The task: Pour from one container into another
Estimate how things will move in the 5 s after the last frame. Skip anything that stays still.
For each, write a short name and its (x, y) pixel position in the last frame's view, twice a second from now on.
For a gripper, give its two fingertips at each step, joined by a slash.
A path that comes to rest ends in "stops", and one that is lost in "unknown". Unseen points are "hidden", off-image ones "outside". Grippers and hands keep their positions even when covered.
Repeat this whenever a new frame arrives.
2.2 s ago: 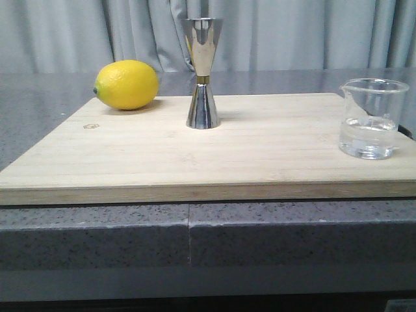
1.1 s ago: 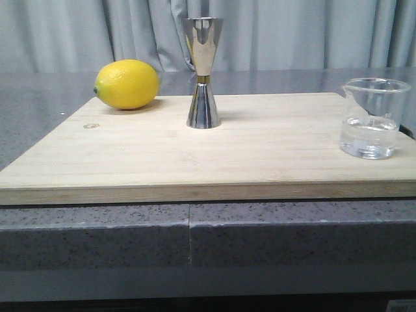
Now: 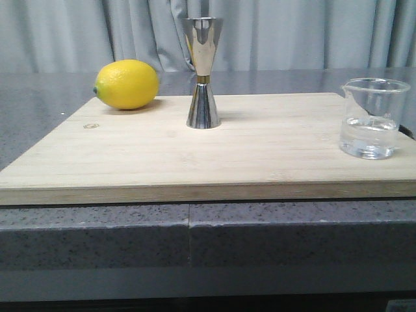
robot's left gripper: outside outside outside outside outside outside (84, 28)/(88, 20) (126, 29)/(136, 26) (189, 64)/(201, 66) (222, 71)/(235, 75) (225, 72)/(231, 74)

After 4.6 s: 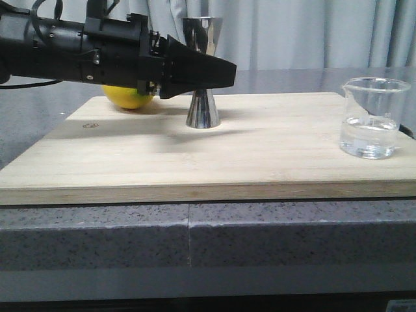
steel double-cone jigger: (203, 73) (204, 71) (205, 61) (202, 37) (198, 14) (197, 5) stops
robot's left gripper: (222, 71)/(234, 75) (225, 72)/(230, 74) (227, 61)/(232, 62) (231, 26)/(236, 24) outside outside stops
robot's right gripper: outside outside outside outside outside outside outside outside outside (368, 88)/outside (348, 102)/(394, 98)

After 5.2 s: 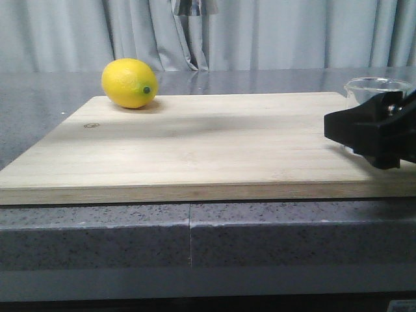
steel double-cone jigger: (195, 5) (195, 5) (195, 5) (195, 5) (195, 5) (198, 7) (213, 15) (220, 20) stops
robot's right gripper: (353, 93)/(390, 90) (356, 95)/(387, 93) (346, 55)/(376, 54) outside outside outside outside outside outside outside outside

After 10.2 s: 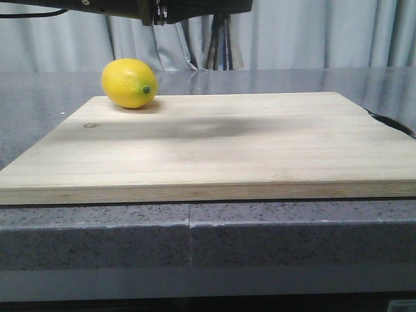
steel double-cone jigger: (222, 21) (222, 21) (222, 21) (222, 21) (222, 21) (222, 21) (222, 21) (222, 21) (222, 21) (221, 22) (222, 36)
small clear glass beaker: hidden (368, 23) (332, 54) (329, 67) (326, 79) (324, 87) stops
robot's left gripper: outside outside outside outside outside outside outside outside outside outside (252, 6)/(257, 5)
robot's right gripper: outside outside (333, 36)/(359, 35) (322, 68)/(346, 66) (318, 79)/(352, 76) (344, 67)/(391, 66) outside outside stops

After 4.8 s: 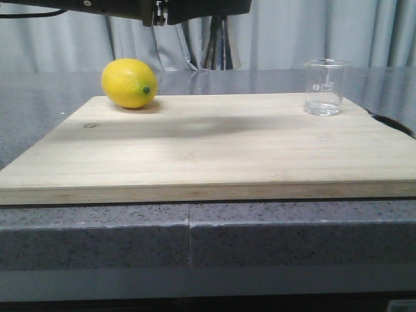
steel double-cone jigger: (220, 22) (226, 56) (214, 54) (209, 65) (209, 66) (206, 70) (204, 72) stops
robot's left gripper: outside (252, 52)/(257, 53) (238, 54)/(243, 55) (232, 63)/(236, 64) (231, 66)/(236, 67) (229, 71)/(234, 73) (226, 70)/(238, 73) (199, 56)/(212, 64) (93, 2)/(106, 8) outside outside

